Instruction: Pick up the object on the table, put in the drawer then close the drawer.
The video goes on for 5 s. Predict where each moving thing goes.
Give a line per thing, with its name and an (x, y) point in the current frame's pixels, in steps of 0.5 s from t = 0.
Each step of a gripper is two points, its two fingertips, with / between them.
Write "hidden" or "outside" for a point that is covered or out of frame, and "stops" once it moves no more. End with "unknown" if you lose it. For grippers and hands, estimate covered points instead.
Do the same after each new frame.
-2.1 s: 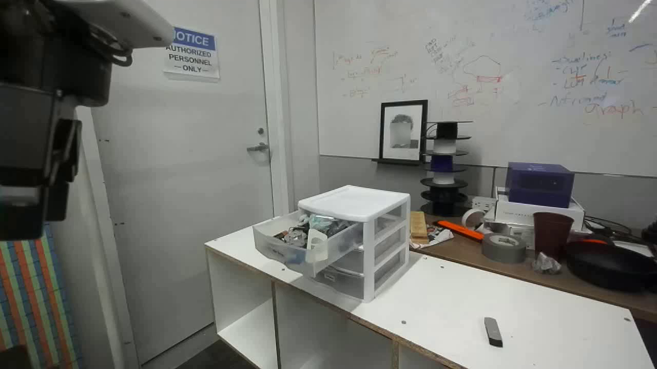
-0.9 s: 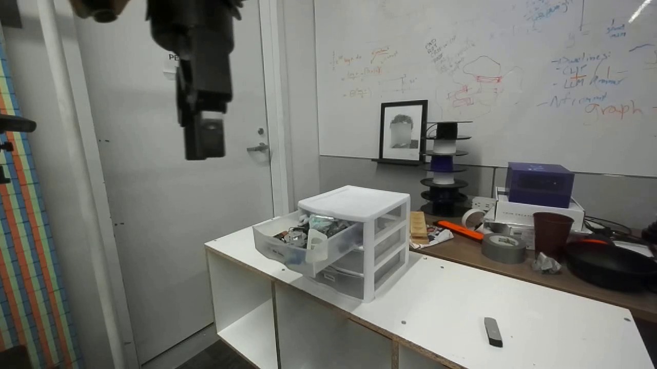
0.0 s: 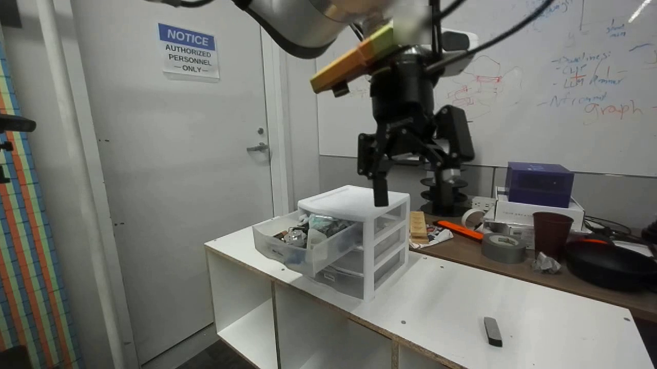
small dark gray bar: (493, 331) (493, 331) (493, 331) (494, 332) (501, 334) (512, 327) (512, 272) (504, 218) (459, 188) (409, 199) (375, 202)
gripper: (445, 204)/(384, 207) (550, 282)/(466, 275) (548, 330)/(476, 318) (525, 341)/(472, 330) (516, 343)/(499, 339) (524, 346)/(509, 342) (517, 316)/(502, 313) (522, 224)/(507, 224) (473, 199)/(460, 200) (417, 214)/(406, 215) (387, 211)/(377, 212)

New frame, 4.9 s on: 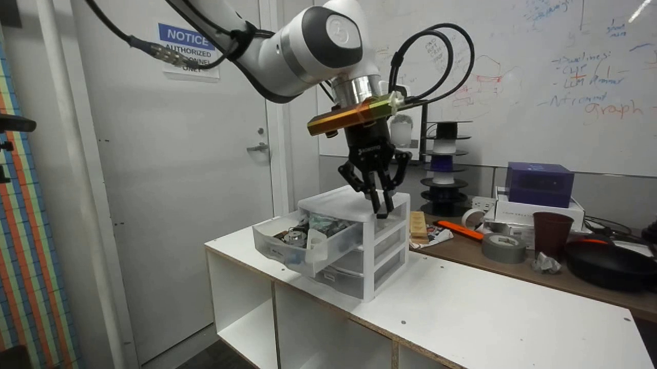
small dark gray bar: (379, 202) (326, 208) (265, 217) (231, 219) (252, 210) (273, 220) (290, 226) (295, 231) stops
gripper: (390, 211)/(380, 212) (347, 217)/(337, 218) (250, 238)/(241, 237) (231, 218)/(223, 217) (254, 200)/(247, 198) (278, 225)/(271, 223) (296, 228)/(289, 226) (301, 232)/(278, 224) (268, 219)/(242, 210) (241, 219)/(215, 213) (233, 255)/(207, 246)

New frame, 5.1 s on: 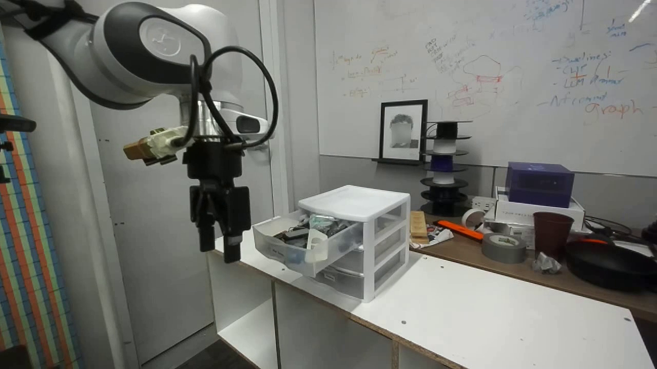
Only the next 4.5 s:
small dark gray bar: (295, 233) (296, 232) (309, 229) hidden hidden hidden hidden hidden hidden hidden
translucent plastic drawer: (309, 241) (310, 241) (323, 236) (333, 230) (343, 223) (351, 218) stops
gripper: (234, 259)/(209, 250) (249, 277)/(239, 271) (274, 258)/(272, 256) (296, 247)/(293, 246) (316, 234)/(314, 232) (318, 240)/(311, 236) (298, 247)/(271, 241) (266, 203)/(230, 199) (241, 168)/(208, 161) (240, 166)/(207, 159)

